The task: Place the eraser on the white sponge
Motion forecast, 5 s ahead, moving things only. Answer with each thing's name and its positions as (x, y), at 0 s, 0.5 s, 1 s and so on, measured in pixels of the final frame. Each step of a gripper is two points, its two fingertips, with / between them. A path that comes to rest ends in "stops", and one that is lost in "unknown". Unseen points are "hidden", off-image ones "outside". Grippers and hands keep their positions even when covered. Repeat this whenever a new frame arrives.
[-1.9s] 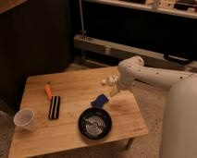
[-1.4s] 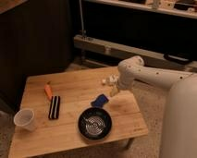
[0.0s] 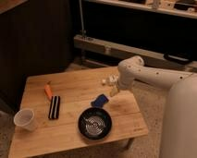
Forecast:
robot's right gripper: (111, 94)/(128, 90) (111, 94)/(128, 90) (104, 84)/(122, 79) (84, 79)/(103, 73) (63, 90)/(83, 80) (57, 94)/(76, 83) (57, 94)/(76, 83) (52, 96)/(73, 87) (42, 99)/(64, 91) (37, 103)/(59, 93) (40, 106)/(60, 97)

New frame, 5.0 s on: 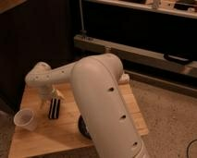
black eraser with white stripes: (54, 107) (54, 107) (54, 107) (53, 107) (53, 107) (55, 106) (63, 95) (72, 82) (88, 84) (96, 87) (97, 89)
robot's right gripper: (40, 106)/(60, 97) (44, 109)/(64, 102) (47, 109)/(58, 104) (50, 108)/(52, 107) (51, 108)/(52, 107) (52, 107)/(54, 106) (61, 93)/(62, 92) (70, 81)/(72, 81) (86, 82)/(87, 82) (96, 86)/(97, 86) (97, 88)/(98, 88)

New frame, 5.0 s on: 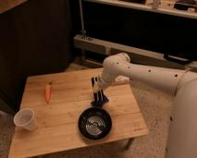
black eraser with white stripes: (97, 89) (98, 93) (100, 94) (101, 94) (101, 95) (101, 97) (101, 98) (101, 98) (101, 98) (101, 99) (101, 100)
robot's right gripper: (97, 88)/(98, 88) (97, 92)/(98, 92) (99, 93)/(100, 93) (100, 93)/(101, 92) (100, 94)/(101, 94) (100, 96)/(101, 95) (100, 97)/(101, 96) (100, 96)/(101, 96) (100, 94)/(101, 94) (100, 95)/(101, 95) (99, 98)/(104, 96)

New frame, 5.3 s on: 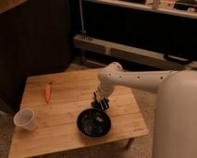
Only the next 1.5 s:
black eraser with white stripes: (101, 101) (103, 102) (105, 104) (106, 105)
black bowl: (94, 124) (93, 125) (93, 128) (93, 128)

